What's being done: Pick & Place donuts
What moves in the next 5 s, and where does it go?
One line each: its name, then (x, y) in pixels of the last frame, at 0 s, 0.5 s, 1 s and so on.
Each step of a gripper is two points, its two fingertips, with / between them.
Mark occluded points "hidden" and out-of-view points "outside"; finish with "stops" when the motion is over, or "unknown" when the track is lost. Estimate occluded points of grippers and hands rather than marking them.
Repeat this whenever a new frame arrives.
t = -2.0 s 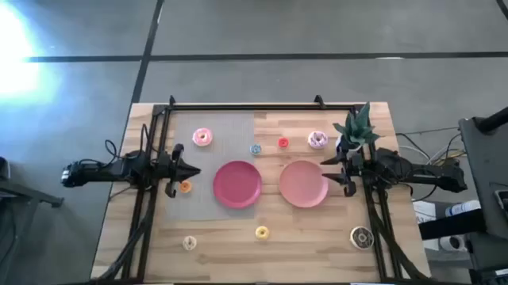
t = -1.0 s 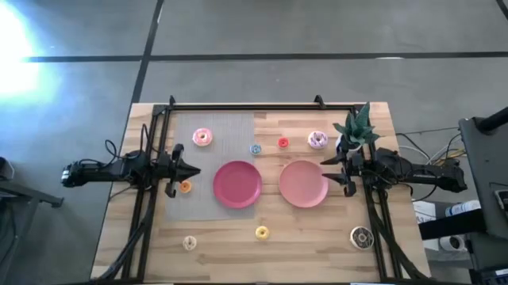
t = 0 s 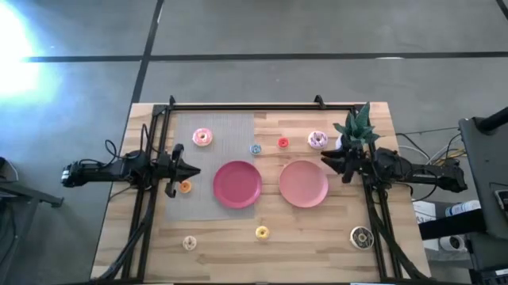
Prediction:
chocolate donut with white drizzle: (362, 237) (362, 237) (362, 237) (362, 237) (362, 237) (362, 237) (362, 237) (348, 235) hidden (306, 186) (307, 190)
robot's right gripper: (321, 158)/(321, 153) (322, 153)/(320, 154) (314, 174)/(313, 175) (333, 225)/(339, 221) (344, 248)/(354, 240) (353, 246)/(364, 237) (352, 247)/(361, 239) (343, 240)/(344, 239) (305, 204)/(305, 203) (302, 192)/(303, 192) (299, 197)/(306, 191)

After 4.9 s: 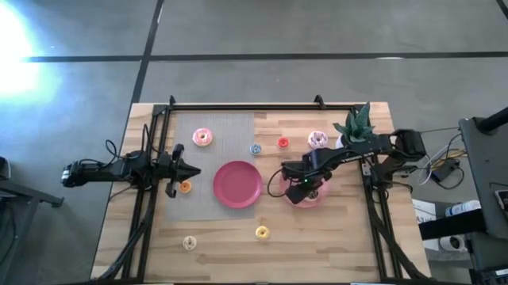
white donut with purple drizzle: (317, 139) hidden (317, 139) (317, 139) (314, 140) (308, 140) (310, 170) (312, 177) stops
robot's right gripper: (302, 196)/(308, 192) (299, 185)/(310, 177) (302, 147)/(313, 144) (308, 143)/(316, 138) (307, 146)/(313, 141) (305, 138)/(305, 138) (304, 179)/(304, 179) (308, 179)/(309, 178) (305, 184)/(309, 176) (281, 167)/(285, 155) (278, 151)/(283, 142)

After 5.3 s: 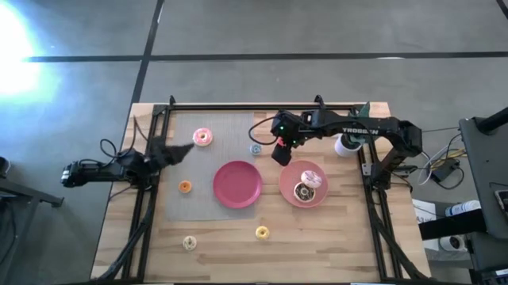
pink frosted donut: (202, 137) (202, 137) (202, 137) (202, 137) (202, 137) (202, 137) (211, 133) (245, 150) (264, 159) (267, 160) (269, 160)
robot's left gripper: (194, 145)/(194, 145) (185, 126)/(185, 126) (193, 131)/(195, 132) (191, 132)/(198, 133) (196, 130)/(203, 132) (197, 135)/(201, 137) (207, 130)/(208, 130) (248, 150)/(248, 150) (263, 156)/(263, 156) (269, 155)/(269, 155) (271, 154)/(271, 154)
robot's right gripper: (276, 151)/(281, 141) (277, 150)/(281, 141) (278, 146)/(283, 137) (280, 147)/(284, 138) (281, 149)/(286, 140) (282, 149)/(286, 140) (284, 149)/(289, 140) (291, 158)/(296, 150) (276, 161)/(282, 156) (271, 161)/(278, 156) (272, 162)/(278, 158)

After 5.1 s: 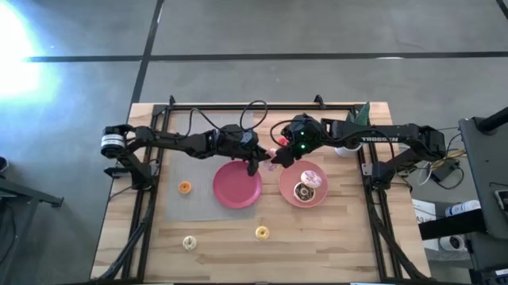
pink frosted donut: (270, 160) (276, 162) (294, 179) stops
robot's left gripper: (271, 153)/(271, 154) (265, 156)/(267, 162) (247, 153)/(250, 160) (231, 151)/(234, 156) (228, 151)/(231, 156) (228, 151)/(231, 156) (227, 155)/(231, 159) (227, 157)/(231, 161) (226, 155)/(230, 159) (225, 156)/(230, 160) (212, 167)/(217, 172)
robot's right gripper: (272, 161)/(277, 158) (278, 161)/(279, 161) (294, 179)/(295, 178) (291, 181)/(292, 180) (291, 184)/(297, 181) (295, 168)/(301, 162) (285, 146)/(292, 142) (284, 143)/(289, 138) (283, 144)/(288, 141) (284, 141)/(284, 141) (260, 167)/(260, 167)

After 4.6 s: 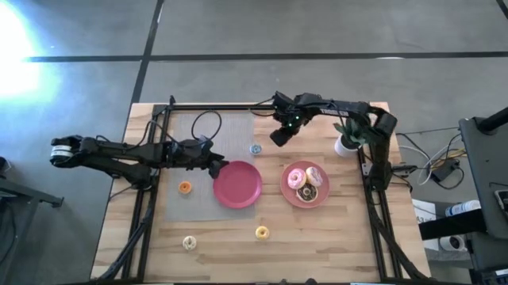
robot's left gripper: (224, 157)/(229, 161) (211, 170)/(216, 174) (206, 173)/(211, 178) (215, 172)/(219, 179) (241, 174)/(242, 183) (248, 180)/(250, 188) (245, 177)/(247, 185) (227, 159)/(232, 166) (222, 150)/(227, 157) stops
robot's right gripper: (283, 140)/(283, 140) (256, 174)/(256, 174) (253, 183)/(255, 181) (253, 182)/(259, 176) (252, 183)/(258, 177) (251, 185)/(257, 180) (253, 180)/(259, 174) (258, 154)/(265, 151) (255, 152)/(261, 148) (252, 145)/(257, 142) (253, 149)/(256, 147)

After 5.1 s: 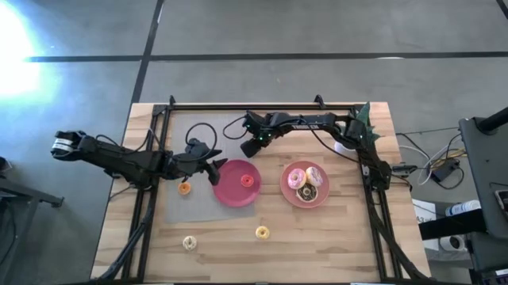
robot's left gripper: (222, 151)/(227, 157) (213, 155)/(218, 161) (206, 161)/(212, 167) (208, 167)/(213, 173) (224, 161)/(228, 167) (234, 164)/(238, 170) (198, 172)/(203, 177) (182, 188)/(187, 193) (184, 188)/(190, 194) (186, 189)/(191, 195) (189, 187)/(190, 188)
robot's right gripper: (254, 149)/(256, 148) (247, 151)/(247, 151) (242, 164)/(243, 163) (242, 169)/(245, 164) (240, 171)/(245, 164) (241, 170)/(245, 163) (243, 167)/(248, 160) stops

